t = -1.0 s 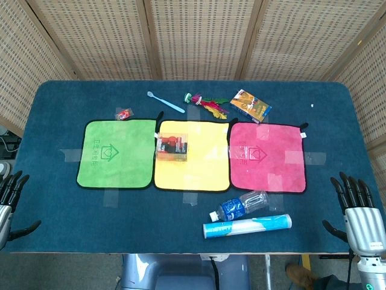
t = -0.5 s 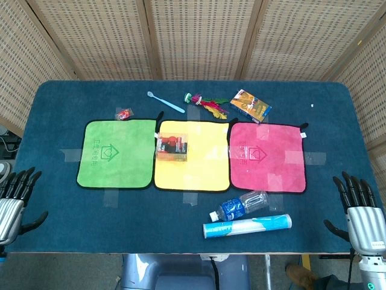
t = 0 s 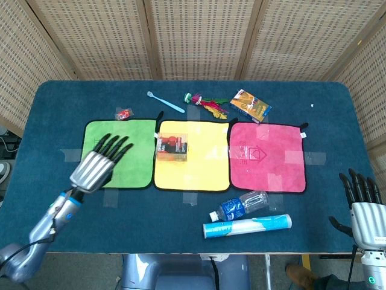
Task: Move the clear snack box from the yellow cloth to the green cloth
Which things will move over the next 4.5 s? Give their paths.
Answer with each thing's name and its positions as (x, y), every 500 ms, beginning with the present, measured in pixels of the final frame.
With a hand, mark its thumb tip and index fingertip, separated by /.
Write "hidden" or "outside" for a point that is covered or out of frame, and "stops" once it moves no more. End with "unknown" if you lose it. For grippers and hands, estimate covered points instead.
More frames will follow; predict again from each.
clear snack box: (172, 147) (172, 147) (172, 147) (172, 147) (165, 146) (153, 145) (137, 144) (121, 145) (110, 146) (118, 146)
left robot hand: (111, 175)/(133, 144) (179, 160)/(197, 143) (194, 156)/(208, 146) (189, 151)/(204, 145) (181, 149)/(193, 141) (170, 145)/(180, 137) (154, 143)/(163, 132) (138, 142)/(145, 130) (127, 141)/(139, 128) (118, 158)/(126, 115)
right robot hand: (329, 217)/(340, 173) (338, 215)/(350, 172) (341, 215)/(355, 172) (341, 216)/(356, 173) (341, 216)/(355, 172) (340, 216)/(354, 172) (338, 216)/(351, 173) (335, 217)/(347, 174) (330, 219)/(341, 175) (329, 218)/(339, 175)

